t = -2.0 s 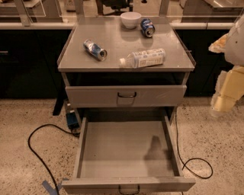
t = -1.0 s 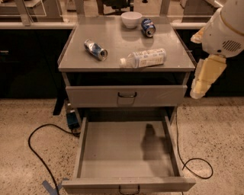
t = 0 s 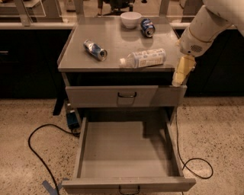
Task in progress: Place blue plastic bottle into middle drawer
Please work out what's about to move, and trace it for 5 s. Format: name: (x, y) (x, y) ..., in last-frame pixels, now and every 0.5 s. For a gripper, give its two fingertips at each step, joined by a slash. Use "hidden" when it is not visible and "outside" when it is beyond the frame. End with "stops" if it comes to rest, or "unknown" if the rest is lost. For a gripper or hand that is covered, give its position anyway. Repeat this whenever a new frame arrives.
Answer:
robot gripper with yellow fingers: (175, 85)/(176, 45) (170, 81)/(172, 42) (162, 77)/(166, 38) (156, 77)/(159, 40) (151, 79)/(152, 43) (149, 80)/(149, 44) (146, 82)/(145, 45) (144, 81)/(143, 47) (141, 78)/(141, 49) (141, 71)/(141, 52) (141, 72)/(142, 54)

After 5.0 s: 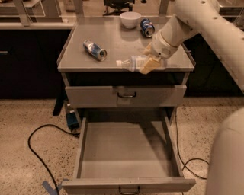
clear plastic bottle with white cap: (143, 63) (138, 72) (135, 77) (138, 96) (140, 116) (140, 130) (140, 136) (141, 150) (139, 155) (137, 155) (136, 154)
robot gripper with yellow fingers: (141, 72)/(142, 54) (137, 81)/(139, 62) (133, 86)/(135, 67) (137, 105)/(138, 86) (138, 125)/(140, 107) (139, 138)/(140, 121) (138, 145)/(140, 128) (140, 159)/(142, 142) (139, 163)/(141, 147) (137, 162)/(139, 147) (136, 161)/(139, 147)

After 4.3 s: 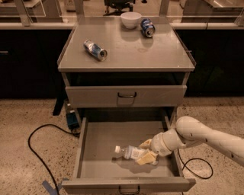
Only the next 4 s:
clear plastic bottle with white cap: (138, 155) (137, 154) (136, 154) (135, 154) (133, 152) stops
robot gripper with yellow fingers: (137, 162)/(139, 147) (136, 161)/(139, 147) (135, 161)/(139, 147) (134, 160)/(140, 147) (132, 158)/(137, 145) stops

